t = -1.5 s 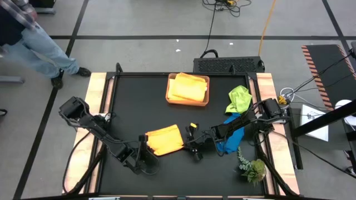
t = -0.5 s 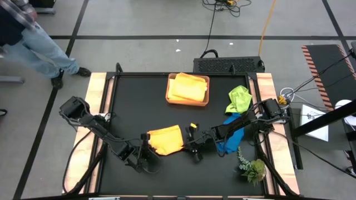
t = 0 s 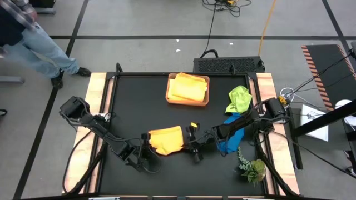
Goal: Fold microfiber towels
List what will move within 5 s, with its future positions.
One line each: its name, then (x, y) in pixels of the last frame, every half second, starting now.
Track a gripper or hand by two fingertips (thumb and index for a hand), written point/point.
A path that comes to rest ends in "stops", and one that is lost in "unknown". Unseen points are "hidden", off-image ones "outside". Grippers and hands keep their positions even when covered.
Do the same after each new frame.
orange microfiber towel: (166, 140) (172, 127) (178, 114) (184, 108) (185, 101) (187, 94) (186, 92) (187, 90) stops
left gripper: (156, 149)/(155, 151) (162, 132)/(161, 133) (167, 114)/(167, 116) (174, 107)/(174, 108) (173, 91)/(173, 92) (176, 83)/(176, 84) (175, 81)/(175, 82) (172, 80)/(171, 84) (168, 79)/(167, 85) (165, 81)/(164, 88) (164, 89)/(163, 94)
right gripper: (181, 146)/(181, 147) (185, 132)/(186, 134) (190, 118)/(190, 120) (195, 112)/(195, 113) (201, 96)/(201, 97) (202, 84)/(202, 86) (200, 82)/(200, 84) (204, 82)/(202, 86) (208, 82)/(204, 87) (209, 85)/(205, 90) (209, 91)/(207, 95)

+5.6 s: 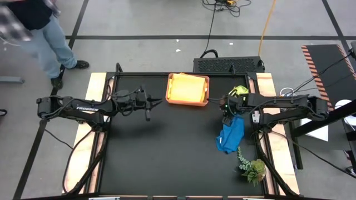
green microfiber towel: (239, 100) (239, 100) (239, 99) (233, 98) (217, 105) (212, 119) (209, 120) (206, 122) stops
left gripper: (162, 99)/(162, 102) (162, 99)/(162, 101) (162, 98)/(162, 101) (162, 99)/(162, 101) (162, 100)/(162, 103) (163, 103)/(163, 106) (173, 105)/(173, 111) (183, 107)/(183, 117) (190, 108)/(189, 118) (192, 110)/(191, 116) (191, 113)/(191, 116)
right gripper: (207, 99)/(209, 101) (216, 100)/(217, 105) (222, 100)/(222, 106) (221, 97)/(221, 99) (216, 93)/(216, 95) (211, 98)/(210, 100) (203, 106)/(202, 108) (195, 113)/(195, 115) stops
hand on the left: outside outside outside (35, 0)/(40, 4) (36, 1)/(43, 5) (38, 6)/(45, 9) outside outside (75, 7)/(72, 14) (57, 10)/(55, 16) (54, 16)/(51, 21)

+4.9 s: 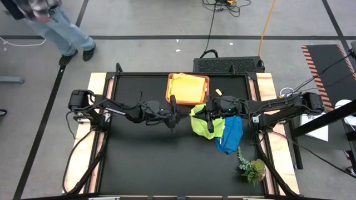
green microfiber towel: (206, 122) (206, 122) (206, 122) (205, 124) (205, 124) (205, 124) (205, 124) (205, 124) (205, 124) (204, 123) (197, 121)
left gripper: (191, 113)/(191, 116) (190, 114)/(190, 116) (191, 112)/(191, 117) (191, 112)/(191, 118) (190, 113)/(190, 118) (190, 115)/(190, 119) (190, 116)/(189, 120) (190, 117)/(189, 120) (190, 115)/(190, 117) (189, 115)/(189, 116) (184, 109)/(185, 110)
right gripper: (193, 115)/(193, 117) (192, 115)/(192, 117) (192, 115)/(192, 117) (190, 118)/(190, 120) (190, 118)/(190, 120) (190, 119)/(190, 120) (190, 119)/(190, 121) (190, 119)/(190, 121) (191, 118)/(190, 122) (194, 120)/(192, 126) (200, 117)/(198, 129)
hand on the left: (49, 17)/(46, 22) (73, 12)/(70, 17) (59, 11)/(57, 17) (36, 20)/(33, 26) (40, 25)/(37, 31) (66, 27)/(62, 33) (59, 34)/(55, 38) outside outside outside outside

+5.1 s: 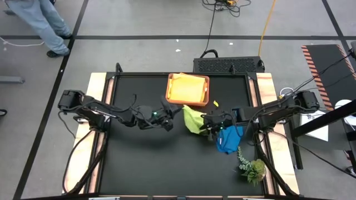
green microfiber towel: (195, 120) (189, 119) (188, 119) (187, 118) (183, 116) (179, 124) (180, 139) (174, 134) (175, 129) (175, 131) (175, 133)
left gripper: (183, 107)/(184, 109) (181, 102)/(181, 103) (180, 102)/(181, 103) (179, 99)/(179, 100) (167, 98)/(168, 100) (153, 111)/(153, 113) (142, 131)/(142, 132) (142, 113)/(142, 115) (147, 111)/(147, 113) (148, 120)/(147, 121) (148, 128)/(147, 130)
right gripper: (201, 116)/(199, 129) (199, 127)/(199, 132) (194, 128)/(196, 133) (192, 130)/(194, 133) (196, 129)/(197, 131) (204, 131)/(205, 133) (211, 138)/(212, 139) (201, 116)/(201, 118) (197, 113)/(197, 114) (197, 121)/(198, 123) (197, 129)/(198, 131)

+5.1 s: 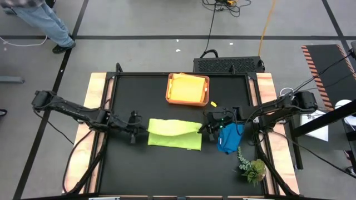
left gripper: (148, 130)/(147, 132) (151, 137)/(150, 139) (152, 139)/(151, 141) (151, 135)/(149, 140) (155, 124)/(153, 128) (153, 118)/(151, 121) (154, 124)/(153, 127) (154, 131)/(153, 135) (149, 129)/(147, 133) (153, 131)/(151, 134) (156, 132)/(154, 135)
right gripper: (197, 131)/(198, 133) (199, 138)/(199, 141) (201, 141)/(201, 144) (201, 137)/(200, 142) (196, 127)/(196, 133) (197, 125)/(197, 131) (197, 125)/(197, 131) (198, 126)/(197, 131) (200, 130)/(200, 132) (200, 132)/(201, 134) (200, 135)/(201, 137)

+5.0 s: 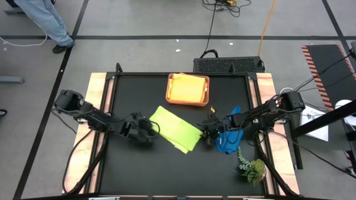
green microfiber towel: (175, 129) (172, 125) (174, 127) (172, 131) (168, 136) stops
left gripper: (156, 132)/(155, 136) (157, 127)/(156, 130) (173, 132)/(172, 135) (174, 140)/(172, 143) (170, 150)/(168, 153) (170, 151)/(166, 158) (171, 151)/(166, 161) (172, 154)/(166, 163) (172, 158)/(166, 165) (171, 157)/(167, 162) (171, 156)/(169, 159)
right gripper: (200, 134)/(201, 136) (201, 141)/(201, 148) (196, 142)/(197, 149) (195, 141)/(196, 147) (195, 139)/(196, 145) stops

